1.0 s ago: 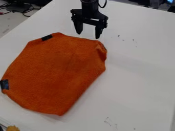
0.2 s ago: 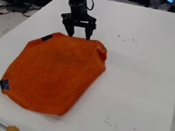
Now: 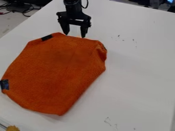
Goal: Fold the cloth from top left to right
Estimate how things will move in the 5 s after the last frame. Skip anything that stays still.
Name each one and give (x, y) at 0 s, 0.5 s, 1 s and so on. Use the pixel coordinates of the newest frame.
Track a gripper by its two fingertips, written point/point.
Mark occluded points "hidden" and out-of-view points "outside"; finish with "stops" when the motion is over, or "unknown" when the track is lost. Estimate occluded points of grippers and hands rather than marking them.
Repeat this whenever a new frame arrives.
orange cloth: (54, 72) (54, 72) (54, 72) (54, 72) (54, 71) (55, 69) (53, 65) (52, 57) (56, 60) (59, 67) (62, 69)
black robot gripper: (66, 35)/(83, 38) (54, 31)/(69, 34) (39, 30)/(54, 33) (37, 36)/(51, 39) (40, 40)/(49, 42) (43, 40)/(46, 40) (43, 34)/(46, 34) (45, 20)/(48, 21) (60, 27)/(63, 28) (74, 46)/(77, 46) (77, 53)/(80, 54)

